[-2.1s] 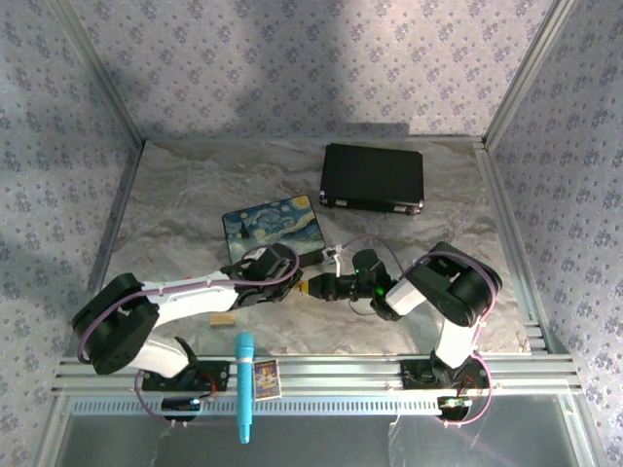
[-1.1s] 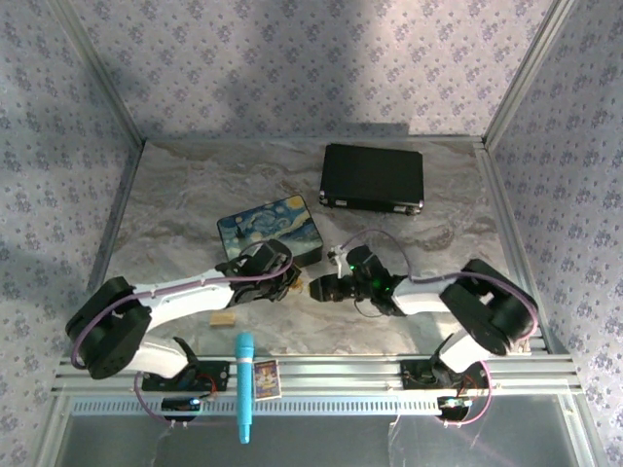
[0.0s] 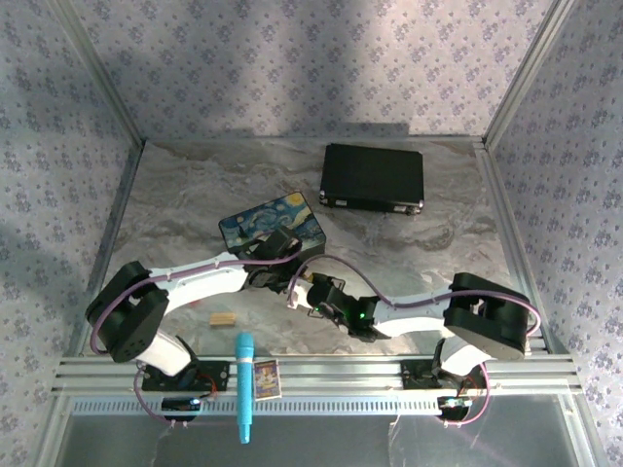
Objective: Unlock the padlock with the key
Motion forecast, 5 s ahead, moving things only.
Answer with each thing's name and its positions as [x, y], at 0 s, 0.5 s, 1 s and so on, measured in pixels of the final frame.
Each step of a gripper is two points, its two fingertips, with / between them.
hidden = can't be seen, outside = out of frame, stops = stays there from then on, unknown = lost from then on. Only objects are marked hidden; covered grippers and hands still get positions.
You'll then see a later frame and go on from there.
small brass padlock: [305, 277] hidden hidden hidden [308, 278] [306, 282] hidden hidden hidden [289, 300] hidden
robot's left gripper: [297, 280]/[302, 273] [297, 280]/[302, 273] [297, 279]/[302, 273] [303, 276]/[307, 269] [304, 277]/[308, 271] [298, 282]/[303, 277] [280, 289]/[297, 278] [281, 287]/[300, 281] [293, 287]/[302, 285] [294, 287]/[301, 284] [271, 286]/[279, 285]
robot's right gripper: [308, 286]/[311, 278] [308, 284]/[310, 280] [308, 284]/[309, 283] [312, 282]/[312, 282] [316, 285]/[318, 284] [321, 277]/[332, 274] [318, 282]/[328, 280] [317, 281]/[327, 279] [319, 280]/[329, 278] [322, 278]/[331, 277] [324, 278]/[333, 277]

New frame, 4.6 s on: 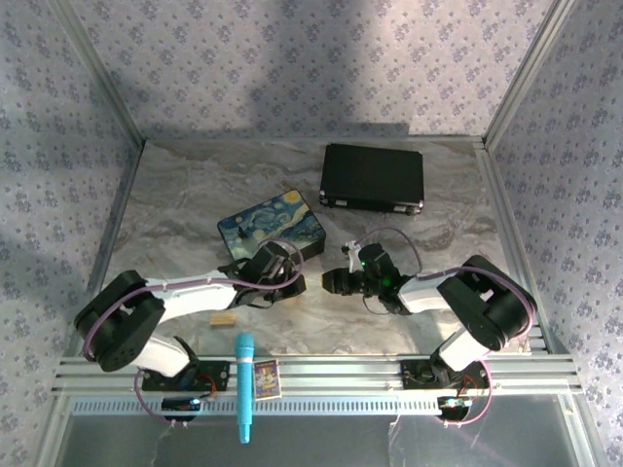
Starry Night painted box: [271, 234] [264, 233] [260, 232] [260, 232] [260, 232] [260, 232] [259, 231] [255, 228] [256, 230] [262, 234] [264, 234]
small brass padlock: [289, 300] hidden hidden hidden hidden hidden hidden hidden [274, 294] [281, 297] [280, 297]
robot's left gripper: [296, 288]/[303, 286] [263, 286]/[272, 287] [264, 289]/[279, 292] [257, 284]/[271, 285] [257, 288]/[268, 288] [257, 288]/[269, 289] [257, 282]/[269, 283] [258, 281]/[261, 281] [266, 283]/[268, 282] [283, 290]/[284, 290] [275, 290]/[285, 290]
robot's right gripper: [322, 278]/[331, 277] [325, 278]/[334, 277] [330, 274]/[340, 273] [332, 271]/[342, 271] [332, 269]/[341, 269] [333, 271]/[342, 271] [333, 272]/[342, 272] [331, 273]/[340, 273] [322, 259]/[330, 259] [320, 250]/[328, 249] [321, 246]/[329, 246]

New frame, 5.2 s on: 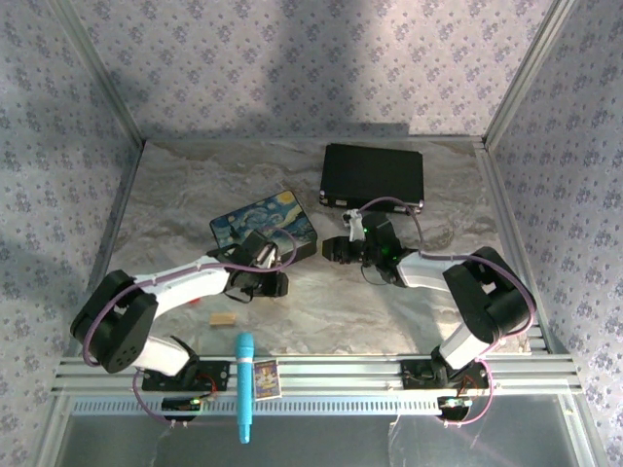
small brass padlock: [279, 297] hidden hidden hidden hidden hidden hidden hidden hidden [287, 279] hidden
robot's left gripper: [268, 289]/[283, 289] [261, 297]/[287, 293] [252, 292]/[273, 285] [249, 294]/[267, 288] [252, 287]/[267, 280] [249, 282]/[264, 272] [251, 280]/[265, 272] [258, 274]/[265, 270] [265, 272]/[270, 269] [268, 266]/[273, 263] [280, 286]/[285, 285]
robot's right gripper: [321, 246]/[329, 246] [318, 228]/[328, 227] [304, 222]/[315, 221] [302, 222]/[313, 221] [301, 224]/[313, 223] [299, 223]/[311, 222] [300, 223]/[311, 222] [299, 222]/[309, 222] [299, 220]/[309, 220] [288, 232]/[298, 232] [293, 230]/[303, 231]

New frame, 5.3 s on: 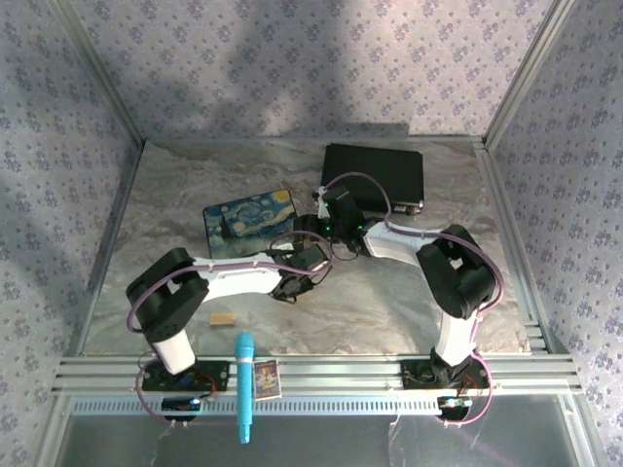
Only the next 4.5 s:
small brass padlock: hidden hidden [299, 284] [300, 286] [309, 294] [323, 293] [353, 292] [349, 289] stops
silver keys on a ring: hidden hidden [313, 273] hidden hidden hidden hidden [340, 282] [342, 273] [342, 273]
robot's left gripper: [288, 287]/[296, 284] [290, 289]/[312, 283] [261, 275]/[283, 267] [244, 279]/[266, 270] [239, 280]/[262, 270] [230, 280]/[253, 269] [215, 271]/[241, 258] [194, 265]/[225, 247] [146, 248]/[182, 231] [154, 244]/[187, 232]
robot's right gripper: [295, 227]/[306, 228] [318, 215]/[333, 216] [298, 269]/[317, 268] [289, 277]/[309, 275] [308, 281]/[325, 279] [315, 281]/[326, 279] [345, 295]/[359, 290] [341, 279]/[364, 270] [382, 225]/[417, 221] [413, 231]/[446, 233]

